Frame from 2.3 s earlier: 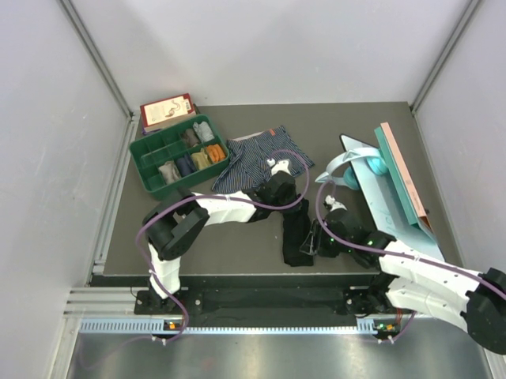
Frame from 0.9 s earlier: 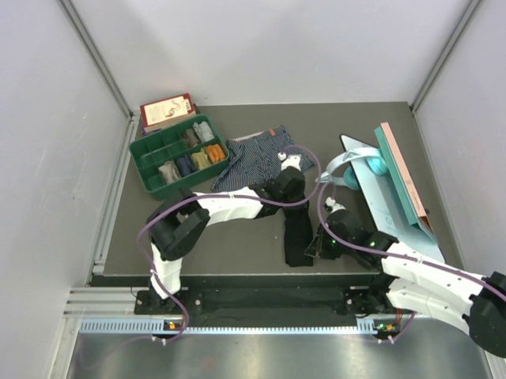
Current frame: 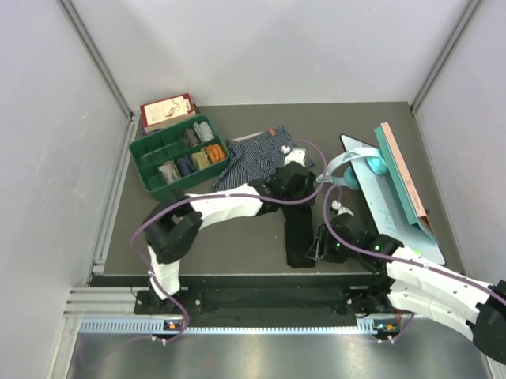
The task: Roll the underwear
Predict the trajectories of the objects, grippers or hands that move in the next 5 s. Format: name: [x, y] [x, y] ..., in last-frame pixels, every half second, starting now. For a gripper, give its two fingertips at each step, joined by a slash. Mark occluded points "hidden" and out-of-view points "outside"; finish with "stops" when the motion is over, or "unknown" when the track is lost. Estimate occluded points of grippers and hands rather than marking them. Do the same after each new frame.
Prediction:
black underwear: [299, 232] [298, 232] [294, 232] [289, 231] [289, 231] [285, 231] [279, 231] [276, 232] [276, 232] [274, 234] [273, 236]
left gripper: [307, 205]/[315, 193] [283, 229]/[288, 217] [276, 244]/[280, 234] [278, 254]/[283, 249] [278, 256]/[284, 252] [273, 256]/[278, 252] [261, 255]/[265, 251] [253, 256]/[257, 252] [251, 256]/[255, 252] [244, 257]/[252, 241] [245, 251]/[253, 240]
right gripper: [306, 255]/[313, 260] [305, 256]/[311, 260] [301, 256]/[307, 260] [296, 255]/[302, 258] [295, 254]/[301, 257] [287, 257]/[295, 263] [272, 270]/[282, 280] [261, 279]/[272, 291] [256, 269]/[264, 278] [253, 258]/[259, 265] [258, 259]/[265, 261]

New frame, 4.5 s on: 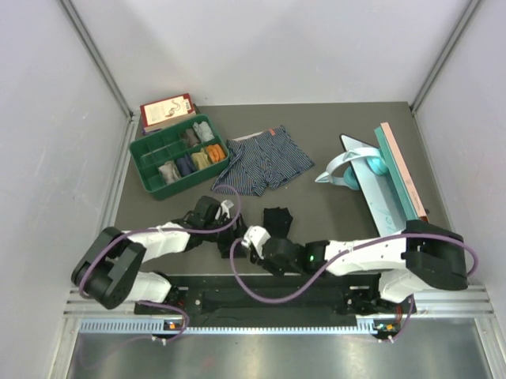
left gripper: [244, 257]/[252, 241] [245, 251]/[253, 240] [249, 248]/[255, 241] [253, 248]/[258, 242] [252, 245]/[256, 239] [255, 244]/[260, 238] [259, 244]/[265, 237] [263, 244]/[271, 234] [262, 245]/[268, 238] [261, 246]/[265, 241] [259, 244]/[264, 240]
right gripper: [253, 258]/[259, 265] [258, 259]/[265, 261] [262, 258]/[269, 257] [263, 251]/[273, 249] [270, 248]/[285, 247] [271, 250]/[285, 250] [272, 249]/[283, 251] [276, 249]/[282, 250] [275, 247]/[282, 249] [272, 247]/[280, 249] [265, 250]/[272, 255]

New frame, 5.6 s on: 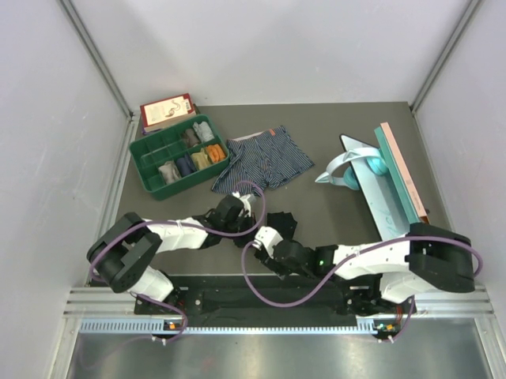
black underwear: [276, 236] [271, 245] [269, 246] [270, 246] [270, 245] stops
left gripper: [258, 242]/[262, 238] [252, 241]/[258, 231] [255, 249]/[261, 240] [259, 254]/[266, 248] [259, 252]/[265, 247] [260, 248]/[264, 244] [261, 246]/[265, 242] stops
right gripper: [258, 254]/[264, 261] [257, 259]/[265, 266] [263, 262]/[270, 264] [267, 261]/[273, 259] [267, 258]/[275, 255] [270, 253]/[282, 251] [273, 250]/[287, 250] [274, 251]/[286, 252] [276, 251]/[285, 252] [276, 249]/[284, 250] [277, 243]/[287, 246]

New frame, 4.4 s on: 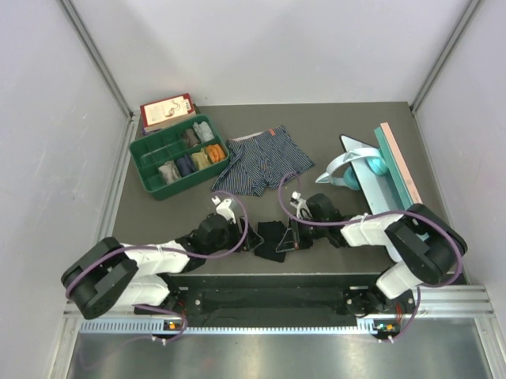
left gripper: [258, 246]/[264, 239] [261, 244]/[266, 239] [261, 241]/[265, 237] [256, 240]/[260, 236] [253, 240]/[257, 237] [250, 243]/[255, 238] [246, 247]/[253, 241] [252, 244]/[258, 239] [256, 242]/[260, 238] [259, 238]/[263, 235] [259, 238]/[263, 235]
right gripper: [276, 250]/[283, 251] [276, 245]/[286, 247] [270, 248]/[282, 255] [259, 264]/[275, 277] [254, 259]/[267, 269] [257, 252]/[265, 257] [267, 251]/[274, 252] [268, 248]/[274, 247] [268, 242]/[277, 241] [272, 231]/[286, 229] [270, 237]/[284, 235]

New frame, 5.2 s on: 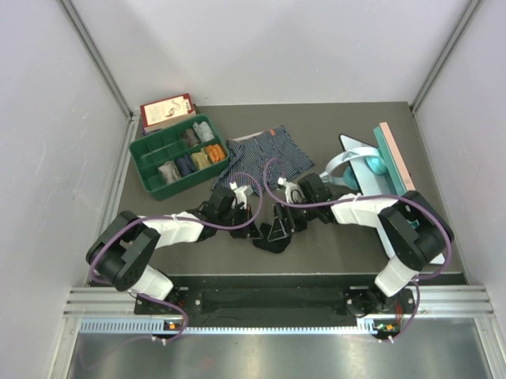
black underwear: [272, 238] [270, 240] [269, 235] [260, 193] [260, 189] [259, 189] [258, 187] [247, 175] [211, 151] [185, 159] [174, 174]
left gripper: [259, 238]/[263, 235] [259, 238]/[263, 235] [244, 203]/[252, 193] [237, 189]/[244, 179] [243, 189]/[251, 181] [247, 189]/[255, 182] [252, 188]/[257, 184] [243, 175]/[248, 171] [208, 149]/[212, 145] [182, 156]/[186, 152] [169, 172]/[174, 168]
right gripper: [268, 241]/[283, 238] [269, 244]/[280, 242] [268, 237]/[274, 236] [260, 196]/[265, 199] [259, 190]/[263, 194] [258, 190]/[263, 193] [258, 188]/[263, 191] [264, 175]/[273, 181] [270, 133]/[281, 141] [270, 116]/[280, 125] [268, 117]/[278, 126]

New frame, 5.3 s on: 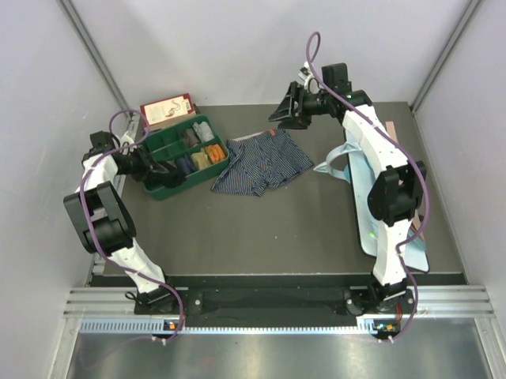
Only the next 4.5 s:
black underwear: [169, 175] [162, 176] [158, 176] [154, 176] [152, 177] [150, 177] [149, 177] stops
left gripper: [164, 174]/[169, 170] [157, 174]/[162, 171] [153, 175]/[158, 171] [149, 176]/[154, 172] [148, 176]/[153, 173] [147, 177]/[153, 174] [146, 176]/[153, 173] [143, 174]/[152, 170] [140, 171]/[151, 167] [141, 175]/[149, 171]
right gripper: [268, 119]/[278, 127] [270, 120]/[279, 129] [271, 118]/[279, 127] [271, 119]/[279, 128] [272, 122]/[280, 130] [274, 123]/[282, 131] [275, 125]/[284, 133] stops

